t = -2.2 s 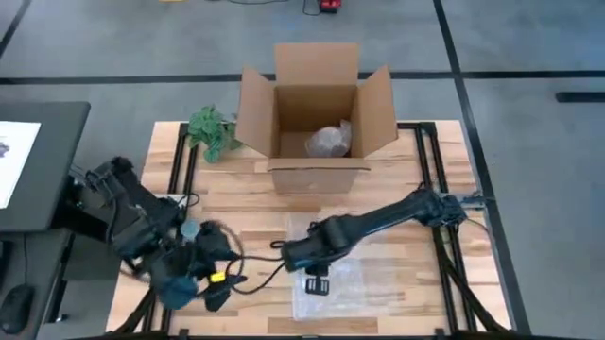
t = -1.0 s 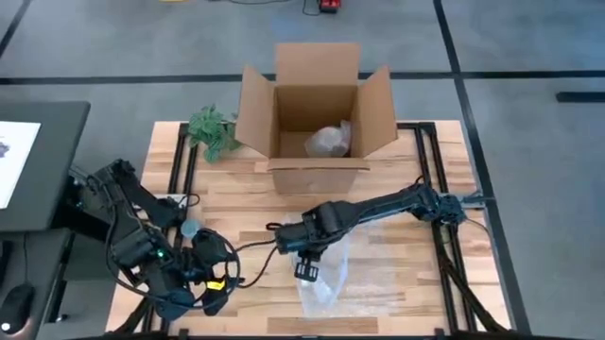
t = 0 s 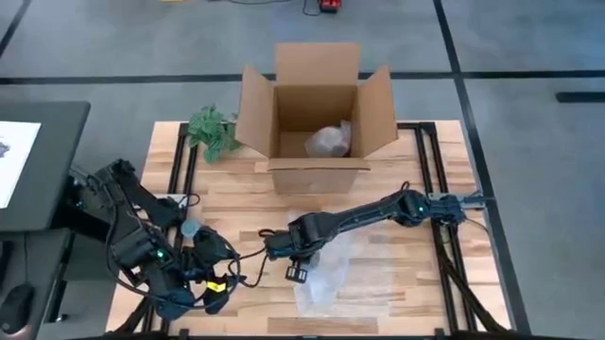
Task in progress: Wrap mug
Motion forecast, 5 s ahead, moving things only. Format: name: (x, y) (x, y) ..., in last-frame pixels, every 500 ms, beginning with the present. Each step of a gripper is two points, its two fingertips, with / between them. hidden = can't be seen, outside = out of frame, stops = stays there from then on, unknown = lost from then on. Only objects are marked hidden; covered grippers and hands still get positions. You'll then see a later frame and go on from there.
right gripper: (302, 258)/(306, 246) (305, 259)/(307, 249) (306, 258)/(308, 248) (306, 260)/(308, 251) (302, 263)/(304, 255) (304, 258)/(306, 248) (304, 261)/(305, 252) (304, 259)/(306, 249) (332, 274)/(332, 241) (328, 270)/(329, 244) (313, 261)/(316, 248)

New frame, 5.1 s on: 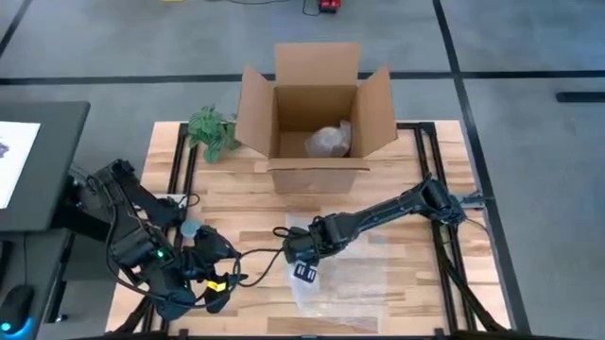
clear bubble wrap sheet: (335, 267) (334, 267) (332, 264) (331, 266) (329, 266) (328, 266) (328, 266) (326, 268) (324, 270) stops
right gripper: (310, 259)/(314, 249) (307, 252)/(310, 246) (309, 253)/(312, 246) (322, 258)/(325, 250) (322, 261)/(326, 251) (348, 278)/(361, 242) (330, 270)/(346, 240) (319, 264)/(329, 245) (308, 258)/(312, 250) (302, 251)/(304, 245) (294, 252)/(297, 245)

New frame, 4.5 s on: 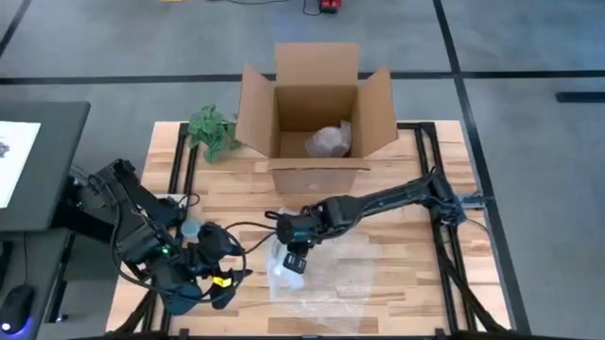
left gripper: (252, 272)/(245, 249) (252, 272)/(245, 249) (252, 272)/(245, 249) (252, 272)/(245, 249) (253, 273)/(245, 250) (253, 274)/(245, 251) (253, 274)/(245, 253) (254, 273)/(246, 251) (256, 272)/(247, 250) (260, 271)/(250, 251) (266, 271)/(254, 254)
right gripper: (302, 251)/(304, 245) (294, 252)/(297, 245) (292, 248)/(294, 242) (289, 252)/(292, 245) (290, 249)/(293, 242) (289, 247)/(292, 241) (287, 250)/(290, 244) (287, 251)/(290, 244) (288, 251)/(291, 244) (305, 252)/(305, 242) (333, 254)/(328, 237)

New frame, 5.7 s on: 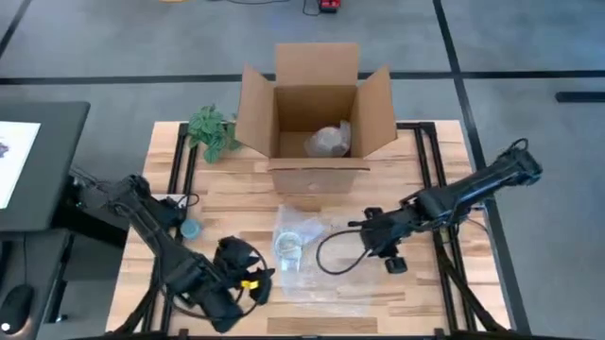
clear bubble wrap sheet: (321, 265) (321, 265) (320, 264) (320, 263) (317, 261) (311, 259) (303, 257) stops
left gripper: (275, 270)/(260, 258) (276, 270)/(262, 253) (278, 269)/(264, 249) (279, 269)/(266, 245) (277, 261)/(269, 252) (282, 260)/(274, 248) (290, 263)/(280, 241) (294, 265)/(284, 241) (298, 262)/(288, 243) (300, 257)/(290, 242) (296, 252)/(285, 238)
right gripper: (372, 256)/(361, 230) (369, 260)/(360, 234) (366, 263)/(359, 239) (363, 267)/(357, 244) (356, 269)/(351, 247) (336, 261)/(332, 244) (310, 251)/(309, 242) (303, 252)/(303, 245) (302, 247)/(302, 241) (302, 244)/(302, 237) (301, 252)/(301, 245)

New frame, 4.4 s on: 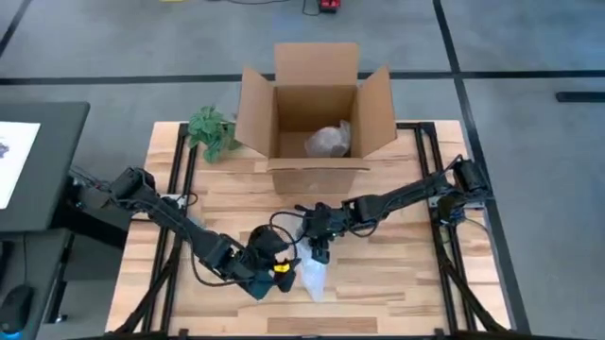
left gripper: (302, 259)/(291, 244) (296, 251)/(285, 237) (296, 255)/(284, 243) (284, 253)/(274, 240) (273, 254)/(263, 242) (264, 263)/(253, 249) (259, 269)/(248, 257) stops
right gripper: (302, 243)/(302, 236) (302, 248)/(302, 242) (301, 265)/(300, 257) (299, 260)/(299, 252) (299, 257)/(299, 248) (301, 258)/(301, 247) (304, 258)/(304, 243) stops

